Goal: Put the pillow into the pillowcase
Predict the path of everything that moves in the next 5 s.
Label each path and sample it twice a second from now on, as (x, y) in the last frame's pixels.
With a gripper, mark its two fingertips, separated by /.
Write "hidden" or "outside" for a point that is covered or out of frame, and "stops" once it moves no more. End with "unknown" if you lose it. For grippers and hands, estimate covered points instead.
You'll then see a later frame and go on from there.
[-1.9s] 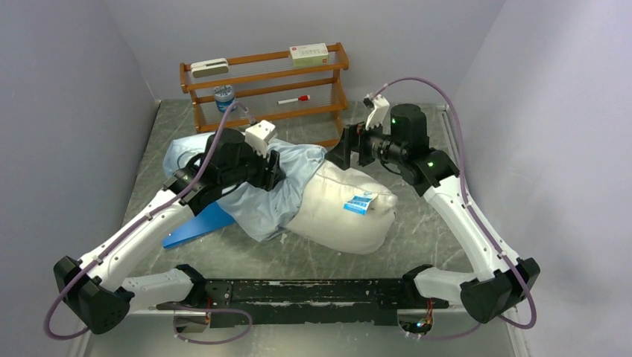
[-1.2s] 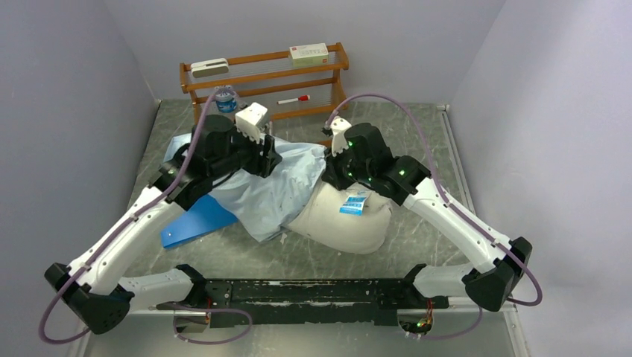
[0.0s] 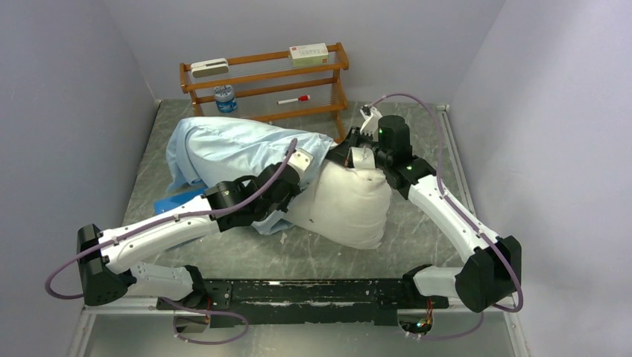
white pillow: (308, 185) (310, 182) (308, 188) (301, 210) (299, 199) (299, 194) (299, 192) (296, 192) (292, 192) (300, 184) (335, 149)
light blue pillowcase: (247, 165) (251, 161) (249, 173) (235, 213) (238, 204) (237, 199) (236, 197) (241, 195) (247, 193) (259, 194) (300, 178)
robot's left gripper: (287, 188)/(288, 189) (325, 178)/(325, 178) (336, 180)/(336, 180) (325, 171)/(325, 171) (318, 141)/(318, 141) (314, 143)/(330, 151) (297, 181)/(315, 191) (317, 192)/(317, 192) (349, 184)/(349, 184) (356, 190)/(356, 190) (383, 129)/(383, 129)
robot's right gripper: (326, 155)/(326, 155) (327, 147)/(329, 147) (319, 154)/(320, 154) (311, 152)/(321, 154) (348, 126)/(375, 133) (363, 167)/(384, 178) (354, 184)/(371, 194) (352, 189)/(365, 197) (345, 187)/(351, 192) (344, 182)/(344, 183) (390, 88)/(391, 88)

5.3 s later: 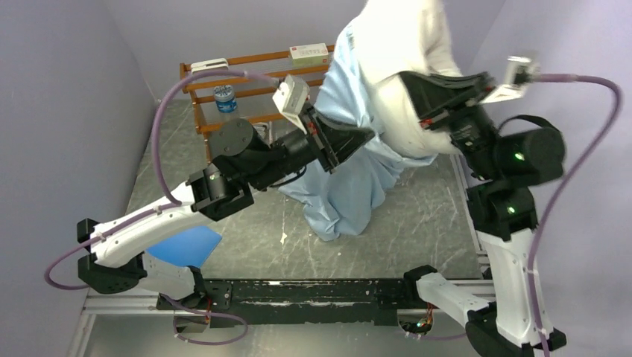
white pillow: (381, 106) (312, 130) (306, 135) (300, 138) (297, 139) (295, 140) (292, 139) (290, 132) (294, 124) (286, 135) (276, 148)
light blue pillowcase: (352, 151) (314, 178) (315, 186) (314, 189) (313, 189) (313, 189) (311, 188) (309, 186) (310, 185) (307, 187) (307, 191)
robot's left gripper: (375, 133)/(375, 133) (280, 163)/(294, 166) (246, 173)/(270, 171) (256, 177)/(281, 175) (257, 172)/(266, 171) (257, 169)/(273, 167) (253, 155)/(253, 155) (253, 158)/(253, 158) (253, 154)/(253, 154) (253, 165)/(253, 165) (240, 168)/(240, 168)
robot's right gripper: (401, 68)/(402, 68) (316, 123)/(316, 122) (303, 127)/(303, 127) (293, 134)/(294, 134) (287, 138)/(287, 137) (284, 138)/(284, 138) (279, 143)/(281, 140) (270, 123)/(280, 110) (287, 98)/(306, 82) (282, 122)/(286, 104) (307, 110)/(306, 86)

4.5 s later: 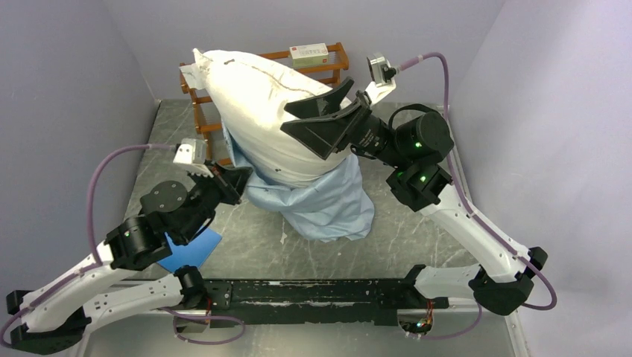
white pillow: (285, 136) (276, 149) (272, 154) (275, 153) (277, 153) (280, 153) (298, 133) (293, 138) stops
robot's left gripper: (250, 166)/(250, 166) (240, 169)/(240, 169) (246, 169)/(246, 169) (250, 166)/(250, 166) (253, 167)/(253, 167) (258, 165)/(258, 165) (265, 143)/(265, 143) (255, 137)/(255, 137) (245, 139)/(245, 139) (251, 138)/(251, 138) (252, 138)/(252, 138)
robot's right gripper: (283, 122)/(286, 104) (310, 107)/(310, 83) (303, 108)/(328, 99) (314, 110)/(346, 103) (322, 108)/(351, 101) (317, 133)/(336, 124) (331, 101)/(331, 101) (368, 73)/(369, 73) (341, 107)/(358, 104) (340, 128)/(355, 123) (340, 130)/(355, 125)

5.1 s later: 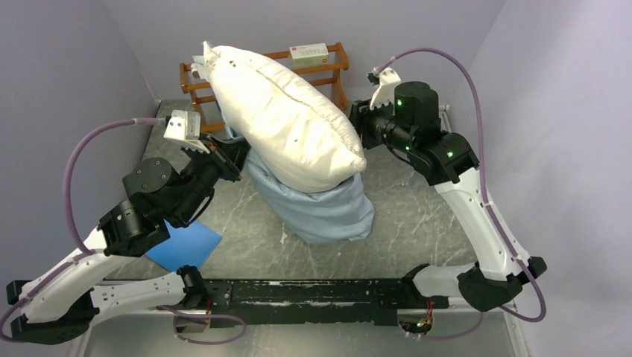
white pillow: (294, 139) (302, 129) (310, 119) (345, 102) (336, 98) (340, 97) (348, 100) (353, 105) (362, 110) (371, 103) (360, 89)
light blue pillowcase: (308, 186) (313, 181) (319, 176) (356, 155) (334, 152) (337, 146) (358, 148) (358, 143) (364, 142) (377, 143) (349, 121)
robot's left gripper: (252, 138)/(252, 138) (254, 137)/(254, 137) (271, 119)/(271, 119) (298, 85)/(298, 85) (300, 92)/(300, 92) (315, 86)/(315, 86) (328, 108)/(328, 108) (333, 81)/(333, 81) (329, 59)/(329, 59) (340, 75)/(340, 75) (344, 98)/(344, 98)
robot's right gripper: (339, 131)/(353, 126) (326, 119)/(329, 118) (346, 92)/(347, 92) (381, 41)/(381, 41) (358, 16)/(358, 16) outside outside (386, 1)/(386, 1) (391, 15)/(391, 15) (384, 14)/(385, 14) outside

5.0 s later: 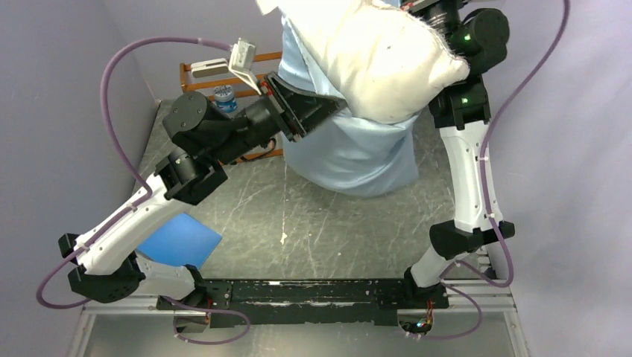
white pillow: (360, 89) (363, 108) (366, 112) (369, 99) (385, 99) (361, 110) (345, 93) (334, 103) (364, 95) (372, 95) (390, 119)
light blue pillowcase: (349, 121) (360, 144) (368, 135) (366, 123) (387, 126) (370, 135) (336, 121) (334, 124) (356, 121) (367, 117) (396, 131)
robot's left gripper: (343, 97)/(343, 97) (345, 83)/(345, 83) (338, 56)/(338, 56) (348, 70)/(348, 70) (339, 91)/(339, 91) (307, 53)/(307, 53) (347, 81)/(347, 81) (313, 73)/(313, 73) (357, 107)/(357, 107) (348, 92)/(348, 92) (371, 123)/(371, 123)
robot's right gripper: outside outside (415, 16)/(415, 16) outside outside (367, 11)/(367, 11) outside (367, 13)/(367, 13) (397, 14)/(397, 14) outside (424, 5)/(424, 5)

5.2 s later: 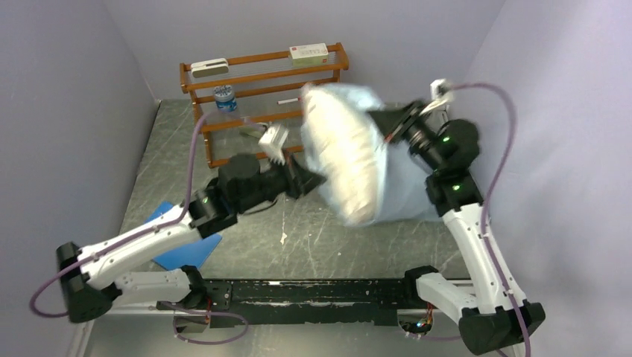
white pillow: (374, 160) (360, 185) (348, 198) (348, 199) (349, 202) (349, 202) (348, 202) (347, 202) (346, 202) (358, 192) (363, 191)
light blue pillowcase: (383, 163) (383, 182) (380, 191) (368, 193) (361, 197) (362, 197) (362, 198) (359, 201) (356, 203) (370, 191) (379, 189)
robot's left gripper: (326, 176)/(326, 176) (272, 207)/(283, 209) (265, 204)/(280, 205) (269, 196)/(287, 200) (255, 209)/(275, 206) (278, 199)/(295, 200) (298, 221)/(303, 231) (305, 240)/(305, 240) (267, 257)/(267, 257) (259, 232)/(273, 232) (245, 186)/(254, 182)
robot's right gripper: (368, 108)/(369, 108) (327, 169)/(327, 169) (290, 146)/(291, 146) (291, 151)/(305, 148) (310, 169)/(330, 165) (311, 174)/(331, 171) (310, 181)/(332, 178) (317, 176)/(341, 181) (345, 187)/(364, 208) (374, 181)/(374, 182) (382, 158)/(397, 169)

